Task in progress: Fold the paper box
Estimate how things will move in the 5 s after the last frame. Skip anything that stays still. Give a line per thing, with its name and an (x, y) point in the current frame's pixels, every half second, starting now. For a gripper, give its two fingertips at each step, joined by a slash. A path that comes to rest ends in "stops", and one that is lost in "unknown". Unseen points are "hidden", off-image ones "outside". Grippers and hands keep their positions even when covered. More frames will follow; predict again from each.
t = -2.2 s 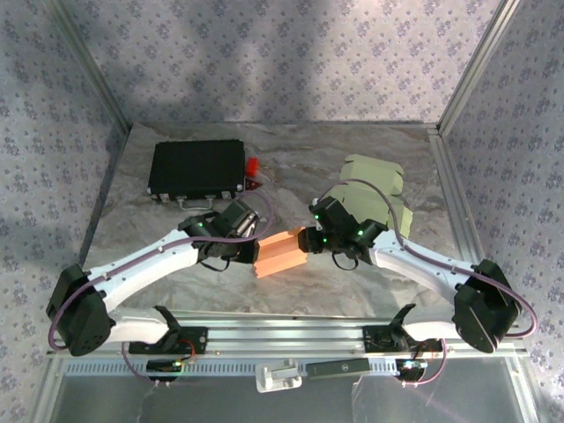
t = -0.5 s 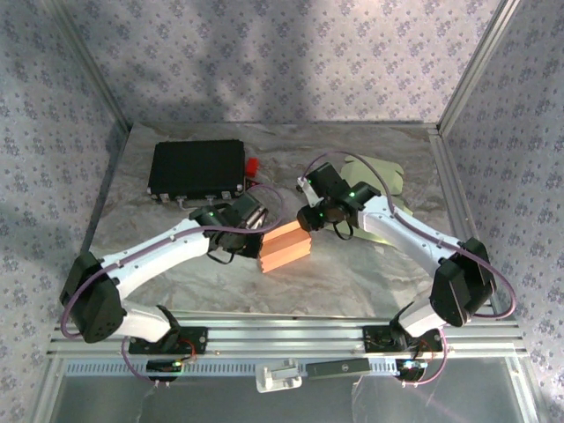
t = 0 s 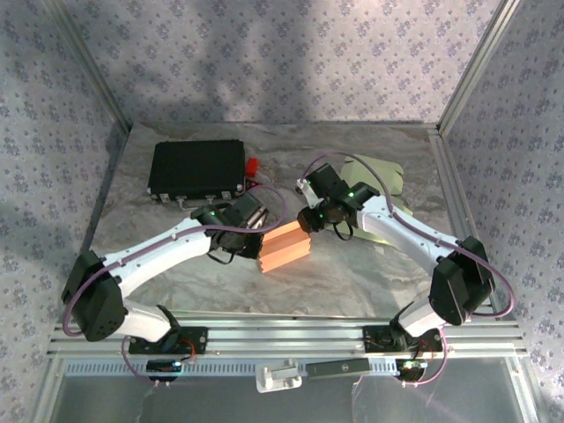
orange paper box: (284, 246) (283, 247) (282, 248) (283, 249) (284, 249) (285, 251) (285, 250) (282, 244) (274, 229) (277, 231) (277, 233)
robot's left gripper: (251, 248)/(255, 249) (250, 246)/(257, 248) (248, 245)/(255, 247) (251, 245)/(252, 245) (257, 243)/(257, 243) (258, 241)/(258, 241) (259, 244)/(259, 244) (252, 234)/(252, 234) (250, 221)/(250, 221) stops
robot's right gripper: (304, 222)/(313, 218) (306, 230)/(310, 227) (307, 231)/(310, 229) (308, 232)/(309, 231) (311, 232)/(311, 232) (312, 235)/(312, 235) (313, 239)/(314, 239) (305, 228)/(305, 228) (302, 217)/(302, 217) stops

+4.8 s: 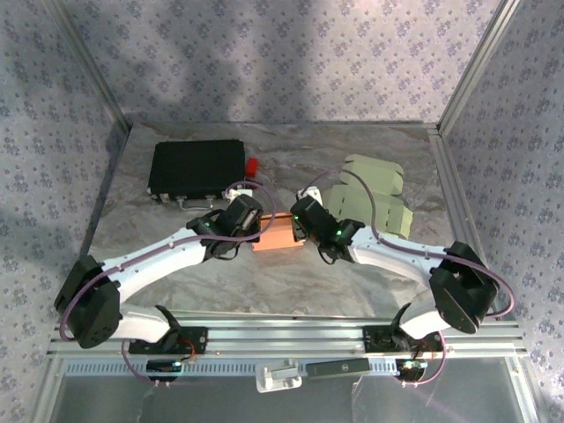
robot's left gripper: (250, 224)/(250, 224) (252, 226)/(252, 226) (253, 228)/(253, 228) (253, 229)/(253, 229) (253, 229)/(253, 229) (253, 229)/(253, 229) (253, 230)/(253, 230) (246, 230)/(258, 230) (234, 222)/(249, 217) (248, 229)/(257, 226) (248, 232)/(255, 228)
robot's right gripper: (302, 219)/(302, 219) (304, 223)/(305, 223) (292, 236)/(308, 233) (309, 219)/(325, 227) (302, 214)/(312, 237) (303, 217)/(310, 241) (302, 223)/(308, 243) (303, 226)/(308, 243) stops

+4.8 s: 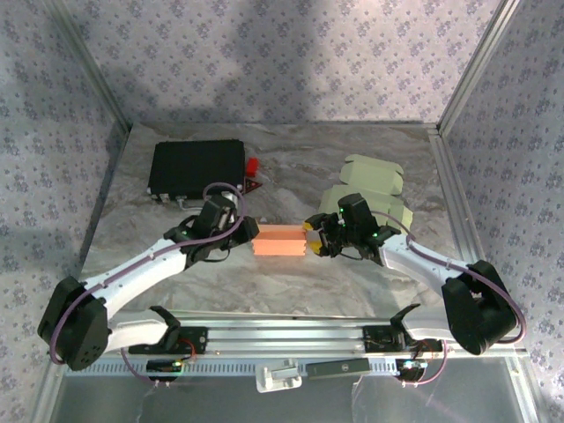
robot's right gripper: (305, 227)/(309, 243) (310, 228)/(316, 244) (306, 230)/(314, 245) (303, 231)/(309, 244) (304, 235)/(308, 244) (304, 236)/(307, 242) (305, 236)/(307, 242) (305, 236)/(307, 241) (305, 237)/(307, 242) (306, 238)/(307, 239) (311, 238)/(313, 242)

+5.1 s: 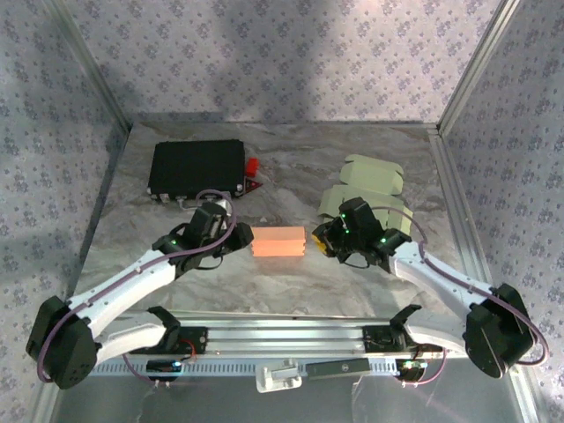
orange paper box: (279, 241) (279, 241) (279, 241) (269, 238) (256, 237) (246, 239) (245, 239) (237, 243) (209, 255) (193, 262) (193, 262)
robot's left gripper: (242, 237)/(251, 233) (236, 231)/(244, 229) (223, 240)/(231, 239) (222, 242)/(230, 241) (222, 242)/(230, 241) (243, 247)/(250, 246) (282, 227)/(291, 223) (287, 227)/(291, 223) (242, 243)/(246, 238) (240, 233)/(248, 225) (278, 225)/(291, 224)
robot's right gripper: (313, 236)/(317, 243) (282, 230)/(294, 256) (278, 225)/(285, 250) (273, 229)/(278, 245) (247, 228)/(255, 244) (275, 224)/(290, 241) (330, 229)/(348, 240) (346, 229)/(363, 240) (343, 230)/(361, 241) (348, 226)/(369, 239) (383, 235)/(392, 257)

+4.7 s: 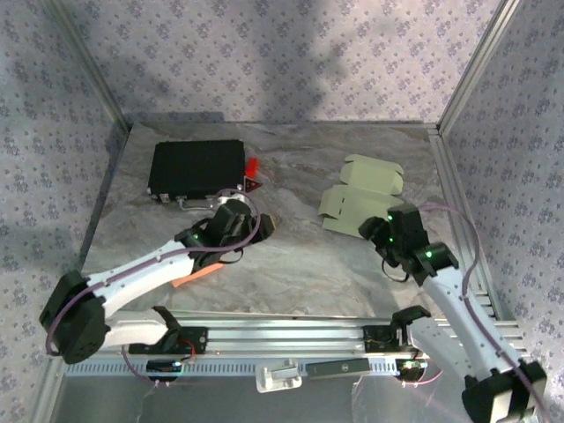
green paper box blank: (367, 197) (366, 197) (365, 197) (365, 197) (364, 194) (349, 196) (335, 199) (328, 201) (323, 202) (328, 197) (333, 198)
robot's left gripper: (257, 228)/(269, 223) (289, 229)/(302, 228) (302, 228)/(314, 227) (303, 227)/(315, 227) (302, 226)/(313, 226) (300, 229)/(312, 231) (305, 239)/(321, 261) (309, 227)/(316, 240) (308, 230)/(308, 230) (319, 222)/(319, 223) (322, 225)/(322, 225)
robot's right gripper: (364, 229)/(381, 246) (395, 229)/(400, 250) (394, 222)/(396, 240) (397, 218)/(399, 234) (398, 220)/(398, 228) (390, 217)/(390, 217) (366, 221)/(366, 222) (364, 218)/(365, 218) (366, 212)/(366, 213) (363, 204)/(367, 219) (351, 211)/(352, 213)

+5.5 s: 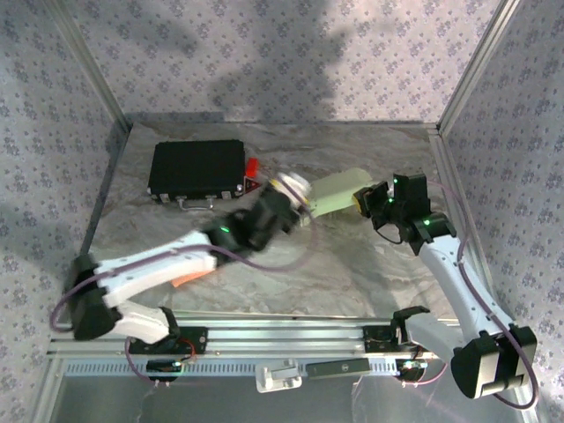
green paper box blank: (335, 193) (336, 200) (331, 213) (330, 205) (330, 211) (329, 217) (325, 222) (327, 225) (328, 231) (332, 240) (334, 246)
robot's left gripper: (282, 187)/(301, 199) (278, 199)/(292, 201) (293, 225)/(301, 225) (279, 229)/(288, 227) (238, 213)/(251, 211) (241, 223)/(254, 219) (279, 208)/(292, 206) (282, 211)/(296, 220) (291, 215)/(291, 215) (291, 221)/(291, 222) (289, 225)/(290, 225)
robot's right gripper: (354, 197)/(354, 198) (353, 196)/(354, 197) (348, 197)/(348, 197) (346, 190)/(346, 190) (360, 216)/(360, 216) (334, 186)/(335, 187) (331, 199)/(331, 199) (332, 197)/(332, 198) (332, 198)/(332, 198) (327, 186)/(332, 202) (323, 199)/(325, 206)

